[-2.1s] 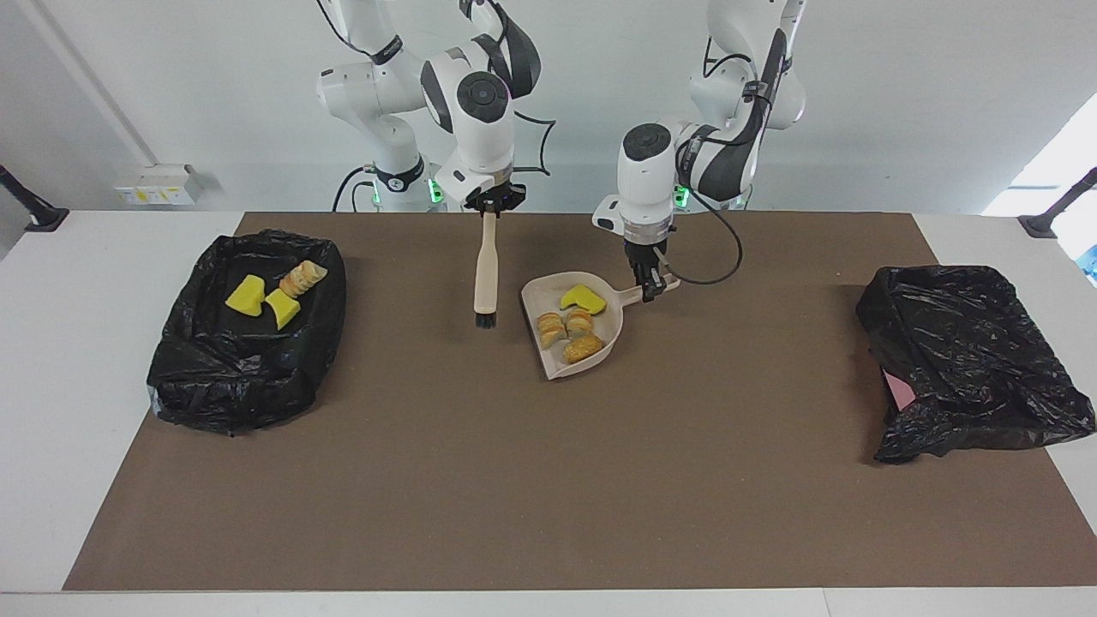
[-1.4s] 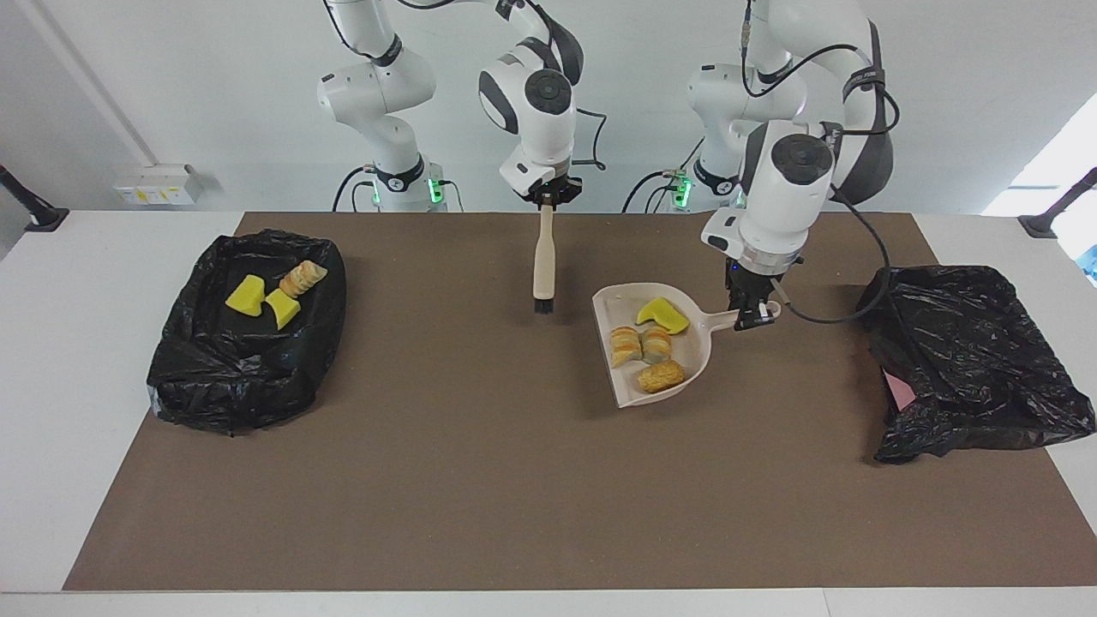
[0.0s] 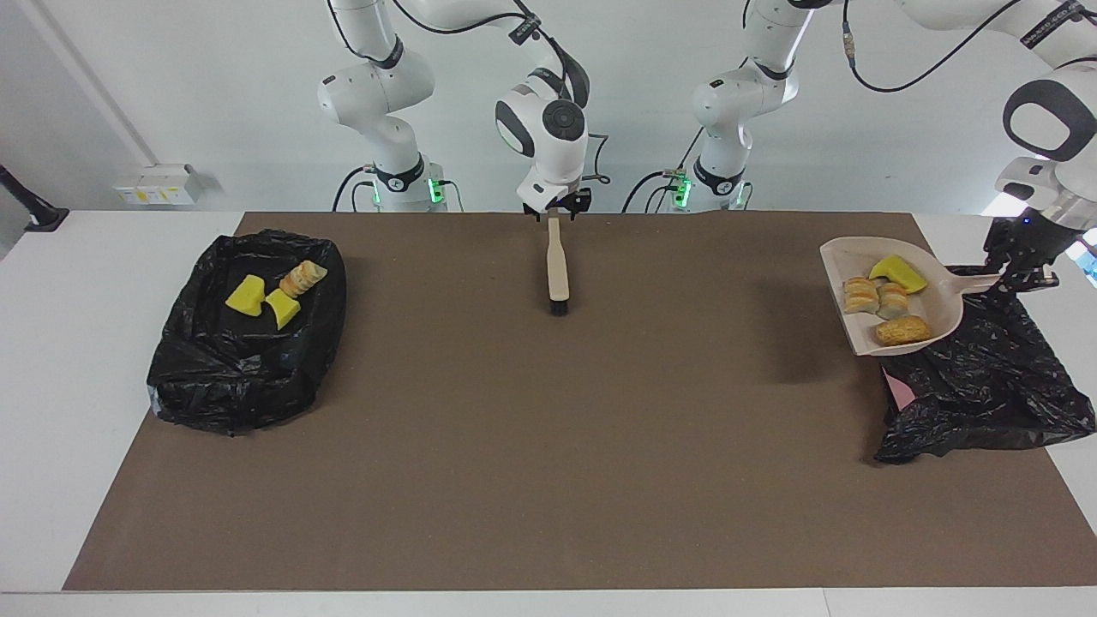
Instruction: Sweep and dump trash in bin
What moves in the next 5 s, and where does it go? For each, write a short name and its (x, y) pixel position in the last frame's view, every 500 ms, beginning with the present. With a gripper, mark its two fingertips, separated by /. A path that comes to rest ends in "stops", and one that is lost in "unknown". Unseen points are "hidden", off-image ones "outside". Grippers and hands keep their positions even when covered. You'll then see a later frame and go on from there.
beige dustpan: (895, 293) (971, 288) (1032, 296) (1048, 301) (1049, 291) (1054, 284) (1019, 281) (931, 288) (834, 303) (740, 317) (665, 340)
yellow sponge piece: (898, 273) (975, 264) (1022, 276) (1016, 290) (1006, 297) (995, 324) (984, 338) stops
striped pastry piece: (860, 295) (933, 295) (917, 320) stops
striped pastry piece: (893, 300) (969, 293) (1011, 307) (960, 332) (944, 329) stops
golden bread roll: (903, 329) (981, 322) (1022, 339) (965, 363) (944, 365) stops
left gripper: (538, 219)/(574, 219) (520, 253)/(569, 253) (444, 291)/(500, 296) (333, 276)/(392, 286) (249, 214)/(314, 224) (209, 177)/(277, 185) (216, 177)/(283, 184) (224, 177)/(290, 183) stops
right gripper: (1010, 291)/(1016, 273) (1083, 274)/(1089, 254) outside outside outside outside outside (1000, 218)/(1021, 230) (878, 226)/(898, 236) (755, 235)/(775, 240) (664, 260)/(684, 263)

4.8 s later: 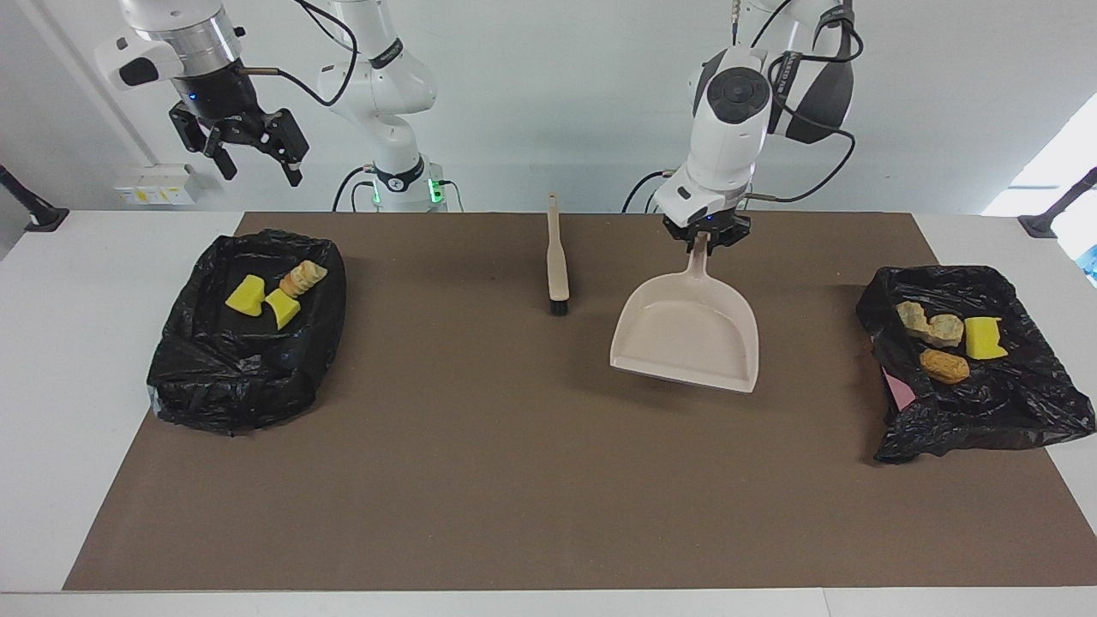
beige dustpan: (687, 327) (621, 365) (582, 385) (566, 405) stops
right gripper: (689, 247)/(710, 250) (613, 288)/(632, 289) (566, 312)/(588, 312) (549, 336)/(583, 336) (605, 355)/(662, 352) (702, 369)/(759, 373) (784, 356)/(844, 362) (827, 324)/(887, 328) (837, 279)/(898, 281) (841, 247)/(901, 248) (840, 238)/(902, 239)

